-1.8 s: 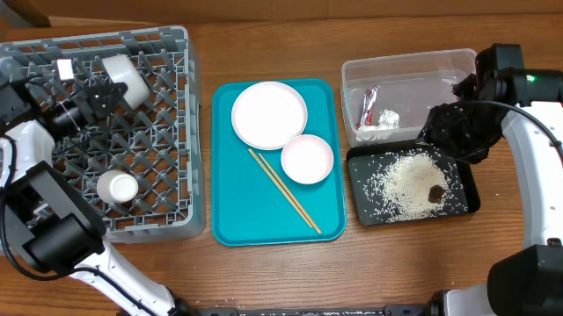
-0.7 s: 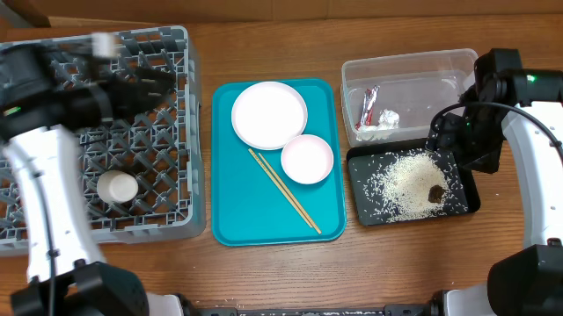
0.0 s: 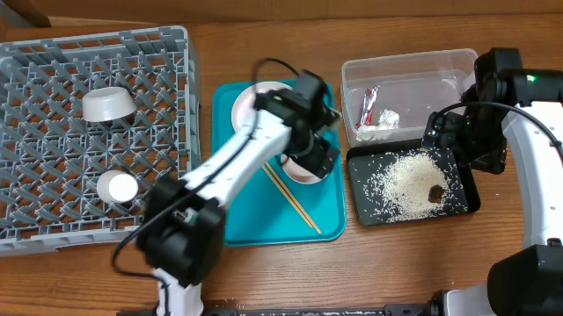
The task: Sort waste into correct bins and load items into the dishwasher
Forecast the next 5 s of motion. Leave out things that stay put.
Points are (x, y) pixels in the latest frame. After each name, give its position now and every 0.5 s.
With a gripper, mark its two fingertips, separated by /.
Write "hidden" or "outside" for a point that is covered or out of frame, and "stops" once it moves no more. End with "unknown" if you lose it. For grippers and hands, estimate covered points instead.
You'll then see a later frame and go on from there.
pink bowl: (307, 159) (296, 156) (257, 111) (181, 73) (159, 78) (155, 80) (155, 81) (155, 81) hidden hidden (158, 83)
robot's left gripper: (301, 152)/(330, 169) (315, 169)/(315, 169) (294, 108)/(295, 108) (183, 73)/(183, 73) (155, 76)/(155, 76) (141, 92)/(144, 83) (129, 95)/(134, 87) (163, 86)/(192, 85) (165, 88)/(190, 90) (173, 86)/(180, 87) (183, 83)/(184, 83)

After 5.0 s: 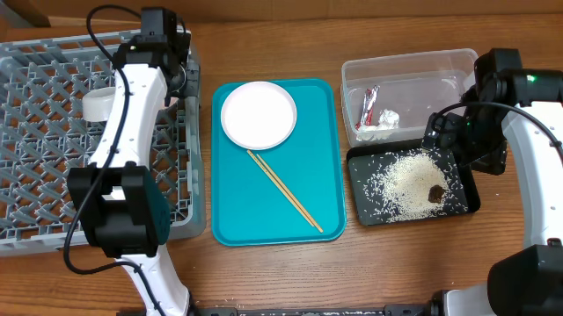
pink bowl: (158, 83) (158, 48) (157, 65) (138, 83) (136, 101) stops
wooden chopstick: (281, 189) (281, 189) (281, 189) (281, 189) (281, 189) (281, 189) (281, 189) (281, 189) (281, 189) (278, 191) (266, 200)
robot's left gripper: (183, 83)/(184, 83) (165, 51)/(165, 51) (153, 67)/(153, 67) (121, 84)/(122, 77) (101, 80)/(116, 71) (159, 105)/(198, 93) (241, 157)/(283, 141) (249, 196)/(283, 180) (246, 193)/(276, 179) (246, 191)/(278, 179) (251, 197)/(272, 190)

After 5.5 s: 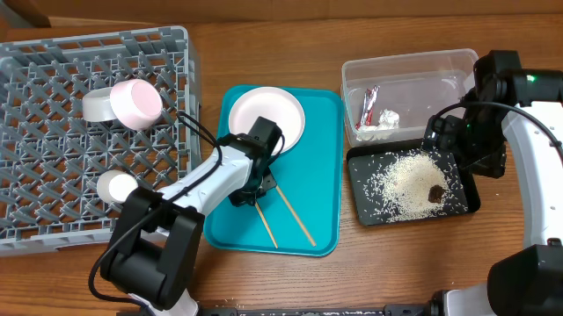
wooden chopstick: (255, 202) (203, 167) (174, 150) (177, 155) stops
wooden chopstick: (287, 203) (282, 205) (280, 206) (280, 206) (280, 206) (276, 210) (274, 215) (273, 217) (275, 210) (274, 192) (219, 147)
robot's left gripper: (251, 193)/(251, 193) (221, 151)/(221, 151) (167, 125)/(168, 125) (178, 128)/(202, 126) (267, 188)/(289, 182) (281, 205)/(295, 199) (268, 203)/(284, 196) (265, 216)/(280, 208) (275, 207)/(276, 207) (275, 197)/(275, 197) (209, 140)/(209, 140)

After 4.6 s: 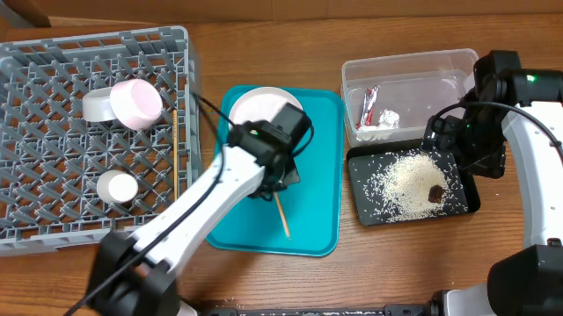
pale pink plate: (267, 121) (267, 121) (267, 121) (267, 121) (267, 121) (256, 137) (256, 115) (212, 87) (188, 87) (181, 101) (181, 101)
wooden chopstick: (274, 186) (200, 142) (164, 131) hidden (176, 160) stops
robot's left gripper: (272, 183)/(272, 183) (183, 131)/(183, 131) (161, 129)/(172, 127) (229, 112)/(253, 117) (275, 135)/(296, 145) (289, 155)/(289, 155) (295, 139)/(296, 139) (234, 73)/(234, 73) (203, 79)/(203, 79) (178, 90)/(203, 75) (145, 139)/(192, 125)
robot's right gripper: (422, 154)/(468, 171) (422, 154)/(468, 171) (422, 154)/(468, 171) (422, 154)/(468, 171) (422, 154)/(468, 171) (422, 154)/(468, 170) (422, 154)/(468, 171) (422, 154)/(468, 171) (422, 154)/(468, 171) (421, 151)/(467, 168) (371, 114)/(412, 118)

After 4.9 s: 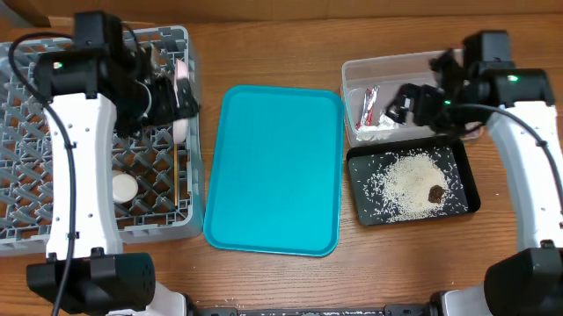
robot's left gripper: (151, 124)/(196, 110) (140, 161)/(189, 147) (132, 205)/(184, 193) (133, 236)/(185, 224) (134, 237)/(185, 225) (134, 237)/(186, 225) (134, 237)/(186, 225) (134, 237)/(186, 225) (134, 237)/(186, 225) (134, 223)/(185, 212) (152, 185)/(199, 183)
robot's right gripper: (385, 112)/(424, 121) (380, 124)/(424, 129) (405, 158)/(453, 159) (410, 173)/(459, 174) (415, 171)/(466, 173) (420, 163)/(471, 158) (406, 178)/(451, 171) (403, 181)/(448, 175) stops

